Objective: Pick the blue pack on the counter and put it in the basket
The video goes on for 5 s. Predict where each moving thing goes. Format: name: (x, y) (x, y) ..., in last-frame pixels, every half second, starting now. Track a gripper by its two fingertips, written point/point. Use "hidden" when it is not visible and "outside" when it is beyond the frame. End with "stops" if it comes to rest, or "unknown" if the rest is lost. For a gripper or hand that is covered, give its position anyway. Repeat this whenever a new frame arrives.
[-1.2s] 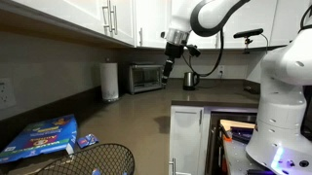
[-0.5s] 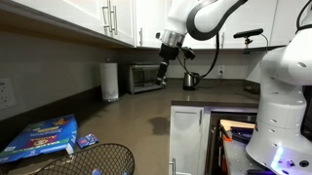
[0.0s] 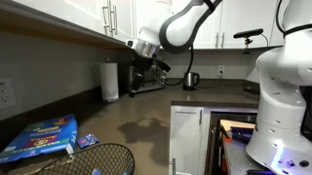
small blue snack pack: (88, 141) (88, 141) (88, 141) (88, 141) (88, 141) (88, 141) (88, 141) (88, 139) (92, 135) (110, 122) (120, 110)
gripper: (132, 88)/(131, 97) (104, 98)/(105, 107) (100, 105)/(100, 115) (97, 126)/(98, 138) (88, 128)/(88, 140) (86, 126)/(86, 139) (89, 131)/(90, 142) (87, 136)/(88, 142) (90, 135)/(90, 137) (110, 122)/(110, 124) (120, 109)/(121, 111)

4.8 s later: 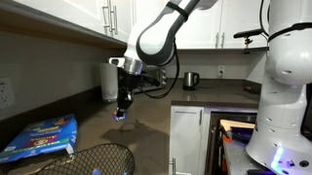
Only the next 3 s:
small blue snack pack: (120, 115) (118, 103) (110, 112) (100, 145) (92, 173) stops
gripper: (118, 115)/(119, 116) (117, 103)/(119, 104) (108, 112)/(110, 114) (95, 130)/(101, 133) (93, 130)/(110, 138) (102, 120)/(121, 128) (112, 112)/(129, 121)

